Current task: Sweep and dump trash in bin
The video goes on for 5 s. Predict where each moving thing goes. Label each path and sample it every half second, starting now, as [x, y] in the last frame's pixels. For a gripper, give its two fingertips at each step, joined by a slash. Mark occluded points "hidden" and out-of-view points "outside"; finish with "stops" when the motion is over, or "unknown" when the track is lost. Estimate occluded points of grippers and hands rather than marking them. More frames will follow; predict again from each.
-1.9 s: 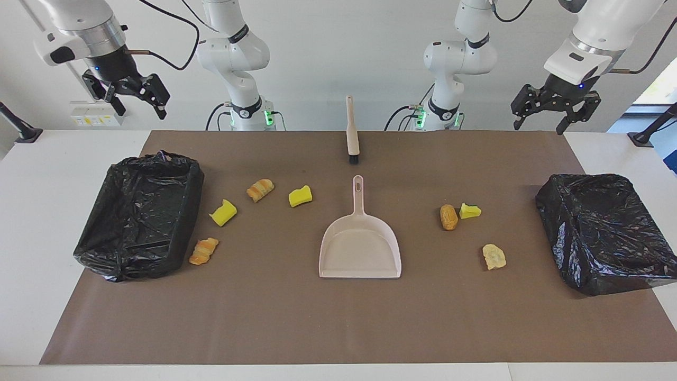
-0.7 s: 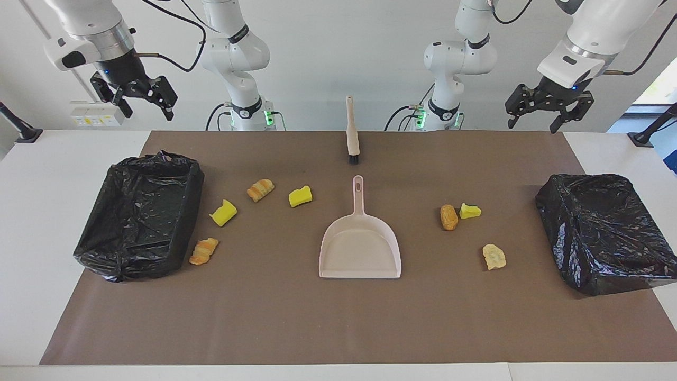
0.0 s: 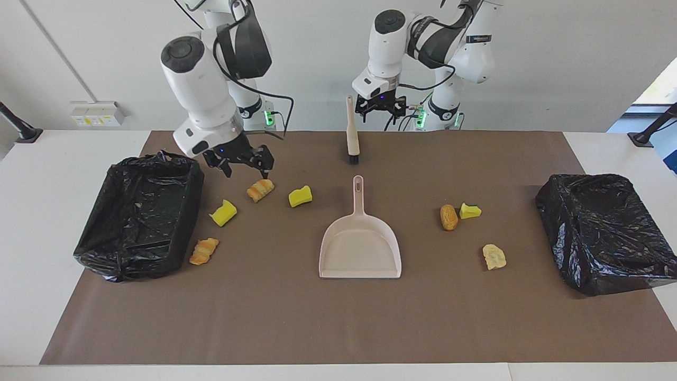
pink dustpan: [360, 241] [360, 241] [360, 241] [360, 241] [360, 241] [350, 243] [329, 242] [325, 228] [339, 216] [355, 209] [366, 208]
beige hand brush: [352, 132] [352, 132] [352, 132] hidden hidden hidden [446, 197] [491, 233] [521, 259] [513, 252] [497, 229]
pale pastry piece: [494, 256] [494, 256] [494, 256] [494, 256] [494, 256] [494, 256] [494, 256] [494, 256] [494, 256] [489, 250] [472, 230]
robot's left gripper: [362, 120]/[389, 122] [340, 112]/[363, 114] [339, 114]/[359, 115] [340, 118]/[358, 118] [346, 120]/[353, 120] [359, 130]/[365, 129] [412, 165]/[419, 163] [488, 207]/[496, 207] [531, 239]/[540, 243] [527, 231]/[534, 237] [506, 197]/[513, 202]
robot's right gripper: [236, 178]/[269, 180] [299, 193]/[329, 195] [336, 191]/[365, 193] [346, 195]/[374, 197] [348, 199]/[367, 200] [342, 202]/[351, 202] [298, 199]/[308, 195] [273, 205]/[280, 197] [294, 203]/[297, 194] [316, 200]/[318, 191] [326, 206]/[328, 197]

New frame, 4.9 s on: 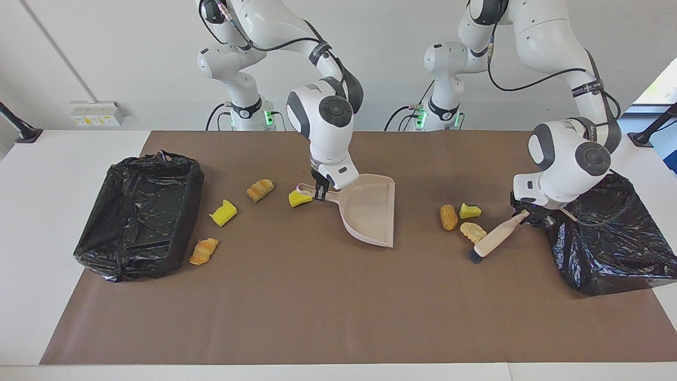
pink dustpan: [364, 207] [373, 211] [374, 212] [374, 212] [374, 212] [374, 212] [363, 213] [330, 204] [259, 190] [165, 180] [118, 182]
beige hand brush: [499, 235] [492, 210] [462, 203] [402, 194] [392, 192] [412, 180] [403, 158] [370, 138] [355, 138] stops
brown bread roll: [449, 217] [447, 216] [426, 213] [373, 206] [361, 204] [361, 205] [350, 205] [315, 195] [243, 181] [152, 169] [108, 169]
yellow and green sponge piece: [470, 211] [468, 208] [443, 205] [387, 190] [372, 189] [380, 192] [374, 192] [345, 184] [277, 172] [189, 166] [153, 170]
pale pastry piece: [474, 233] [467, 222] [446, 218] [388, 209] [372, 208] [372, 208] [362, 208] [328, 199] [257, 184] [163, 174] [130, 180]
robot's left gripper: [511, 205]/[517, 211] [495, 181]/[502, 184] [457, 178]/[465, 178] [399, 171]/[406, 173] [389, 167]/[396, 168] [406, 154]/[413, 152] [395, 133]/[402, 131] [359, 119]/[366, 118] [346, 124]/[352, 124] [348, 125]/[354, 124] [348, 122]/[359, 121]
robot's right gripper: [324, 203]/[326, 194] [331, 207]/[332, 198] [332, 206]/[333, 198] [331, 206]/[333, 198] [331, 206]/[333, 198] [331, 207]/[333, 198] [321, 210]/[323, 201] [281, 197]/[284, 188] [202, 182]/[207, 172] [99, 164]/[107, 155] [38, 155]/[46, 146]

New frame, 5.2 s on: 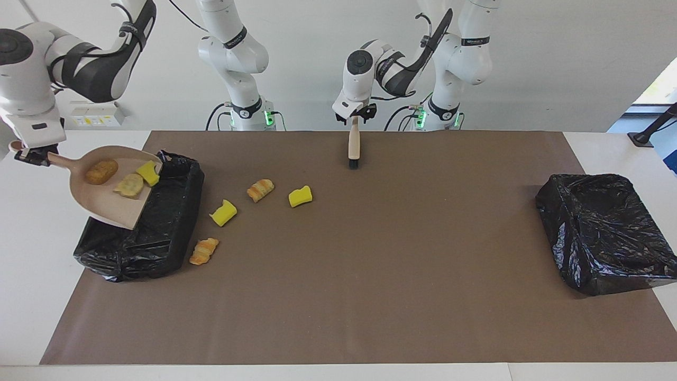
pink dustpan: [110, 184] [123, 187] [107, 190] [96, 196] [148, 212] [262, 238] [342, 253] [374, 251] stops
brown bread roll: [102, 171] [170, 198] stops
yellow and green sponge piece: [149, 173] [177, 181] stops
pale pastry piece: [129, 185] [171, 201] stops
robot's left gripper: [344, 123]/[362, 122] [369, 143]/[397, 144] [463, 153]/[498, 156] [509, 133]/[549, 135] [507, 120]/[547, 124] [506, 117]/[545, 120] [506, 116]/[545, 119] [506, 116]/[546, 119] [511, 117]/[550, 119] stops
robot's right gripper: [44, 163]/[51, 154] [58, 174]/[62, 164] [48, 174]/[52, 164] [30, 155]/[42, 148] [139, 163]/[154, 160] [251, 182]/[263, 181] [340, 207]/[350, 207] [365, 207]/[375, 206] [363, 206]/[375, 206] [351, 185]/[381, 186] [348, 134]/[376, 138]

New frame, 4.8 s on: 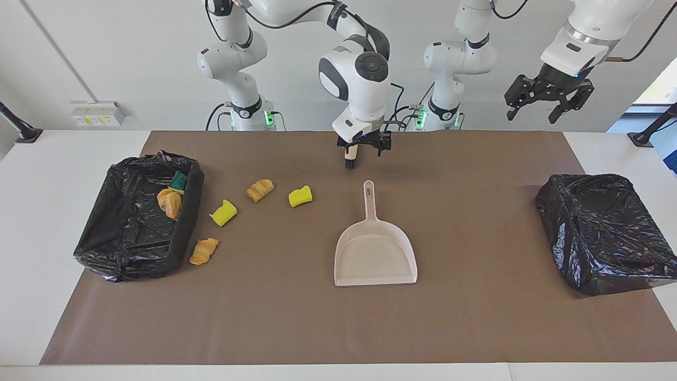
pink dustpan: [374, 250] [374, 250] [374, 250] [374, 250] [374, 250] [374, 250] [381, 250] [388, 247] [402, 228] [379, 210] [373, 195]
beige hand brush: [352, 135] [352, 135] [352, 135] [352, 135] [351, 136] [347, 142] [308, 152] [268, 164] [226, 191] [203, 211] [212, 220]
robot's left gripper: [512, 117]/[552, 119] [509, 121]/[549, 124] [437, 168]/[474, 172] [372, 205]/[403, 208] [361, 209]/[389, 211] [363, 212]/[383, 214] [367, 213]/[378, 213] [396, 208]/[406, 211] [435, 201]/[442, 208] [411, 192]/[414, 200] [406, 179]/[409, 187]
robot's right gripper: [349, 154]/[378, 156] [344, 124]/[369, 127] [344, 118]/[367, 122] [348, 110]/[370, 113] [351, 114]/[363, 116] [353, 121]/[360, 122] [324, 116]/[331, 117] [268, 137]/[276, 138] [219, 158]/[227, 159] [204, 177]/[212, 179] [209, 187]/[218, 189]

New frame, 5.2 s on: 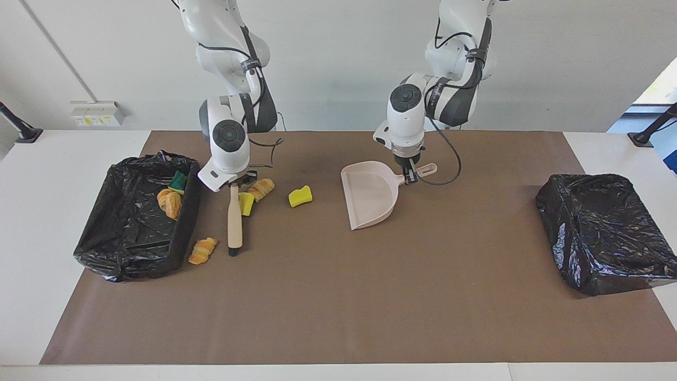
beige hand brush: [235, 217] [244, 210] [206, 217] [197, 218] [213, 219] [250, 204] [257, 181] [232, 169] [253, 177] [279, 185] [310, 187]
striped bread roll: [260, 189] [270, 181] [270, 181] [270, 181] [270, 181] [270, 181] [270, 181] [270, 181] [270, 181] [298, 187] [309, 189]
yellow sponge piece: [244, 204] [265, 200] [266, 200] [266, 200] [266, 200] [272, 198] [280, 196] [279, 197] [279, 197] [298, 205] [331, 209]
yellow sponge piece: [300, 196] [300, 196] [300, 196] [300, 196] [300, 196] [301, 196] [301, 196] [301, 196] [301, 196] [317, 200] [337, 198]
orange croissant: [203, 251] [203, 251] [203, 251] [203, 251] [218, 249] [258, 239] [286, 229] [286, 229] [286, 229] [286, 229] [292, 233]
robot's right gripper: [229, 185]/[237, 186] [240, 175]/[248, 175] [206, 181]/[214, 183] [197, 182]/[206, 184] [211, 188]/[220, 190] [256, 173]/[264, 172] [236, 149]/[245, 148] [236, 136]/[244, 137] [259, 146]/[266, 147] [283, 155]/[291, 155] [317, 157]/[324, 156]

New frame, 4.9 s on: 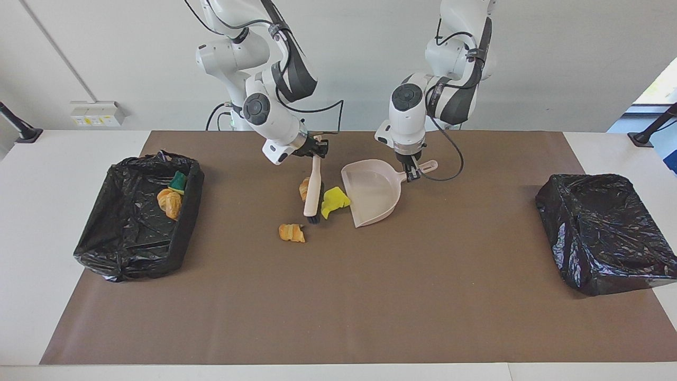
pink dustpan: [374, 189] [374, 189] [375, 190] [375, 190] [374, 190] [374, 195] [376, 198] [377, 199] [377, 198] [381, 195] [387, 198]
beige hand brush: [313, 187] [284, 184] [300, 183] [325, 182] [346, 171] [293, 180] [262, 220] [299, 219] [345, 191] [347, 183] [318, 175]
striped bread roll: [309, 189] [309, 189] [316, 190] [336, 191] [365, 185] [369, 189] [369, 192] [371, 193] [375, 188] [379, 186] [389, 189]
yellow sponge piece: [331, 208] [331, 212] [332, 212] [345, 212] [355, 213] [358, 215] [360, 216] [362, 217] [377, 209] [383, 207] [388, 208]
yellow sponge piece: [337, 198] [337, 198] [340, 198] [358, 201] [378, 204] [383, 209] [385, 211] [387, 212] [390, 202] [392, 198] [399, 203]
orange croissant: [292, 233] [292, 233] [292, 233] [292, 233] [292, 233] [292, 233] [292, 233] [315, 228] [361, 205] [368, 202] [371, 204]
robot's left gripper: [407, 174]/[410, 181] [407, 174]/[410, 181] [409, 174]/[412, 182] [407, 174]/[410, 181] [407, 175]/[410, 182] [406, 176]/[410, 183] [406, 177]/[411, 184] [408, 178]/[412, 185] [408, 178]/[412, 185] [412, 181]/[414, 189] [428, 193]/[429, 201]
robot's right gripper: [316, 157]/[323, 156] [284, 155]/[291, 154] [282, 149]/[289, 150] [323, 157]/[330, 156] [351, 147]/[358, 146] [288, 149]/[296, 149] [244, 183]/[252, 183] [281, 183]/[289, 181] [330, 156]/[337, 154] [336, 152]/[344, 150] [310, 141]/[318, 141]

